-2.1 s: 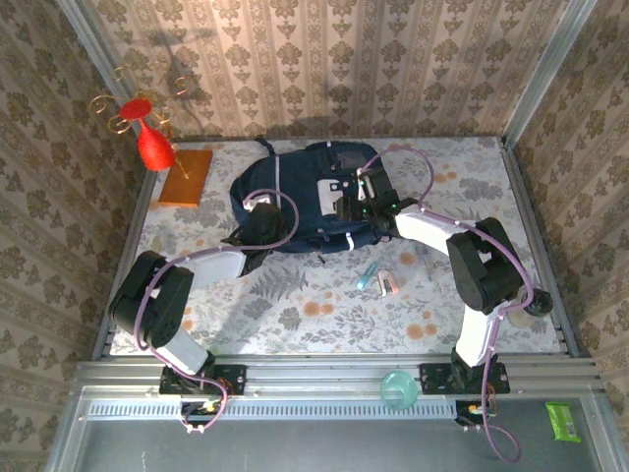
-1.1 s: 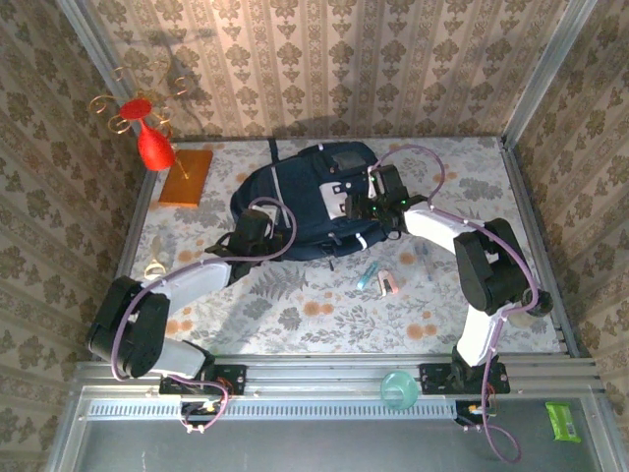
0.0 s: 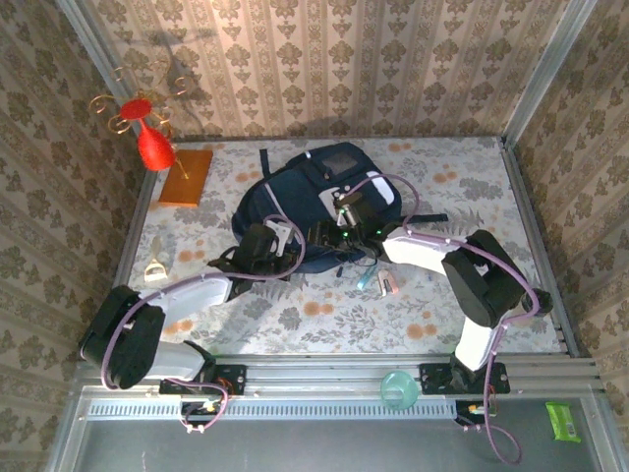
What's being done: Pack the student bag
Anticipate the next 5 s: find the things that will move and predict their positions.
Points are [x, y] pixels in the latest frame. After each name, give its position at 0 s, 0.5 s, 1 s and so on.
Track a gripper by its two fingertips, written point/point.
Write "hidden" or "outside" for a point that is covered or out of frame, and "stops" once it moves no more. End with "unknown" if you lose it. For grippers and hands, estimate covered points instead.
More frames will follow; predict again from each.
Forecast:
left gripper: [293, 258]/[294, 263] [286, 257]/[287, 262] [287, 255]/[287, 262] [301, 257]/[300, 266] [304, 259]/[302, 267] [303, 259]/[301, 267] [295, 259]/[294, 265] [289, 261]/[288, 265] [299, 260]/[298, 265] [309, 260]/[308, 265] [314, 261]/[312, 266]
right gripper: [310, 229]/[311, 243] [318, 231]/[317, 241] [331, 225]/[330, 234] [338, 219]/[337, 229] [332, 223]/[331, 235] [333, 226]/[332, 238] [340, 227]/[339, 236] [349, 221]/[348, 230] stops

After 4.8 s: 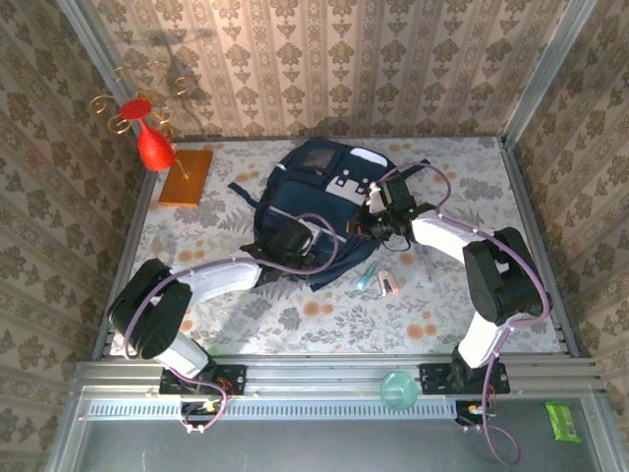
navy backpack: [325, 210] [319, 212] [313, 213] [311, 213] [311, 213] [312, 210] stops
left gripper: [316, 260]/[313, 265] [311, 262]/[309, 267] [307, 265]/[305, 270] [306, 265]/[304, 270] [293, 258]/[292, 263] [273, 243]/[273, 248] [276, 241]/[276, 246] [287, 249]/[286, 255] [288, 252]/[287, 257] [280, 245]/[279, 254] [284, 240]/[281, 252]
right gripper: [349, 223]/[348, 232] [349, 214]/[348, 226] [349, 205]/[349, 220] [346, 219]/[346, 231] [346, 227]/[345, 236] [349, 219]/[348, 227] [350, 208]/[350, 220] [345, 230]/[345, 244] [351, 238]/[349, 248] [356, 234]/[353, 243] [359, 231]/[356, 239]

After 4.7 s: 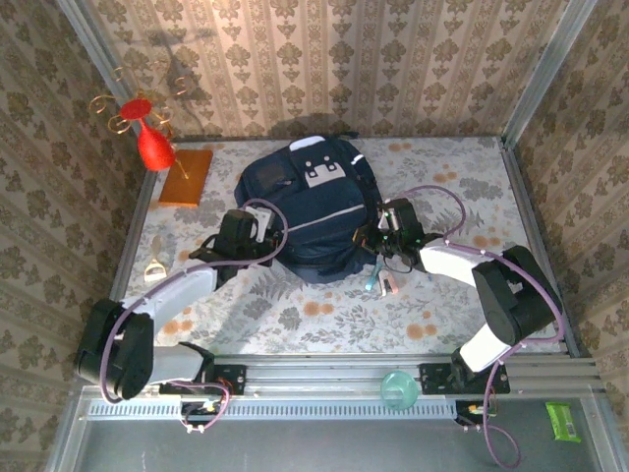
pink stapler: [387, 283] [387, 283] [387, 283] [387, 283] [387, 283] [387, 283] [387, 283] [387, 283] hidden [355, 234] [326, 218]
left gripper: [276, 242]/[275, 252] [288, 238]/[285, 253] [301, 234]/[294, 254] [337, 237]/[326, 251] [331, 230]/[322, 244] [323, 223]/[320, 229] [304, 199]/[301, 205] [304, 199]/[301, 205] [304, 199]/[301, 205] [303, 195]/[301, 201] [303, 187]/[301, 193]
right gripper: [358, 232]/[355, 240] [360, 231]/[357, 238] [363, 229]/[360, 237] [365, 229]/[362, 237] [364, 229]/[361, 237] [362, 229]/[359, 237] [357, 249]/[357, 265] [371, 268]/[371, 286] [380, 274]/[381, 291] [360, 247]/[361, 263] [321, 216]/[319, 231]

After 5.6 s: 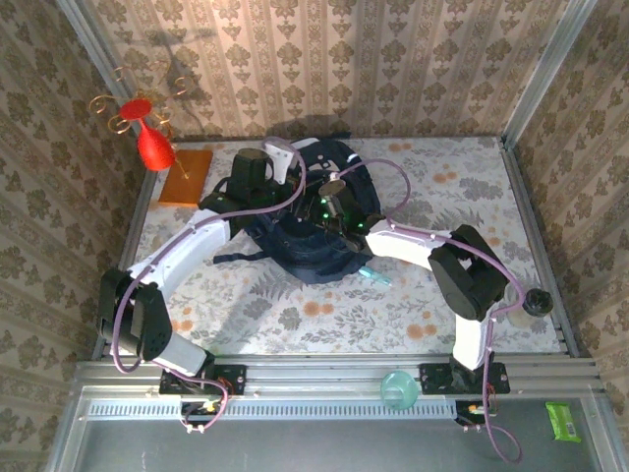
light blue correction tape: [374, 276] [376, 277] [376, 277] hidden hidden hidden hidden [316, 202] stops
clear plastic case: [424, 262] hidden hidden hidden hidden hidden hidden [424, 262] [424, 262] [424, 262] [397, 250]
right gripper: [304, 204]/[301, 217] [313, 209]/[312, 227] [346, 255]/[349, 275] [359, 268]/[362, 285] [361, 262]/[363, 276] [345, 236]/[345, 249] [329, 210]/[327, 223] [341, 205]/[338, 220] [397, 232]/[393, 252] [406, 241]/[404, 260] [384, 230]/[382, 247]

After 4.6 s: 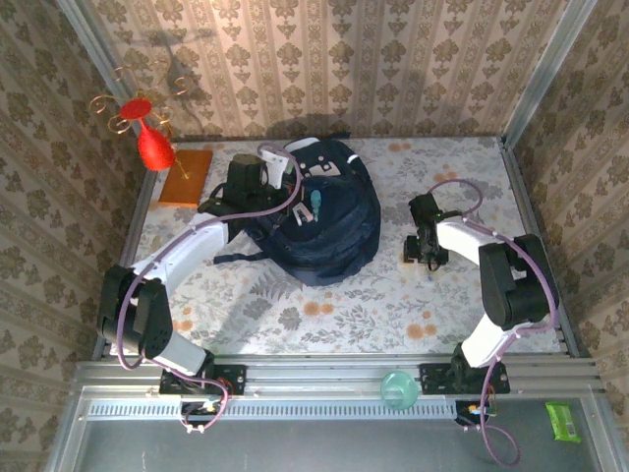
light blue correction tape: [316, 205] [316, 205] [316, 205] [316, 205] [316, 205] [318, 207] hidden [325, 212] hidden hidden hidden
clear plastic case: [424, 262] [390, 247] [356, 232] [322, 217] [319, 208] [323, 214] [328, 218] [329, 218] [332, 219] hidden hidden
left gripper: [294, 186]/[293, 192] [295, 186]/[294, 192] [295, 187]/[294, 193] [296, 188]/[295, 194] [296, 188]/[295, 194] [297, 188]/[296, 194] [300, 191]/[299, 197] [300, 195]/[299, 201] [314, 214]/[312, 220] [321, 226]/[317, 242] [311, 222]/[309, 241]
right gripper: [406, 242]/[405, 261] [378, 227]/[377, 244] [351, 212]/[349, 226] [323, 198]/[320, 209] [322, 191]/[317, 201] [324, 192]/[318, 202] [322, 193]/[316, 209] [347, 217]/[344, 235] [367, 214]/[363, 232] [374, 209]/[372, 228] [358, 221]/[357, 240]

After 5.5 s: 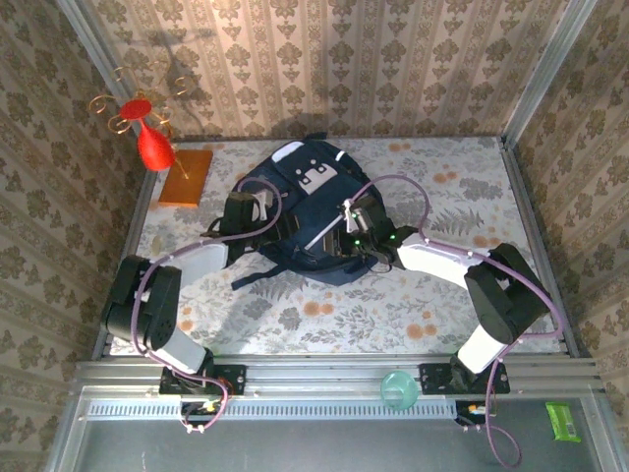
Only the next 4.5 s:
left gripper: [295, 214]/[299, 227] [306, 222]/[309, 233] [311, 226]/[314, 236] [312, 226]/[314, 237] [312, 226]/[314, 237] [312, 225]/[314, 236] [312, 224]/[314, 235] [311, 224]/[314, 235] [307, 226]/[310, 238] [302, 225]/[305, 238]
right gripper: [326, 235]/[326, 253] [344, 225]/[344, 242] [334, 246]/[335, 265] [324, 258]/[326, 276] [324, 257]/[324, 272] [323, 256]/[323, 266] [322, 254]/[321, 263] [324, 254]/[323, 265] [339, 256]/[338, 267] [349, 254]/[350, 272]

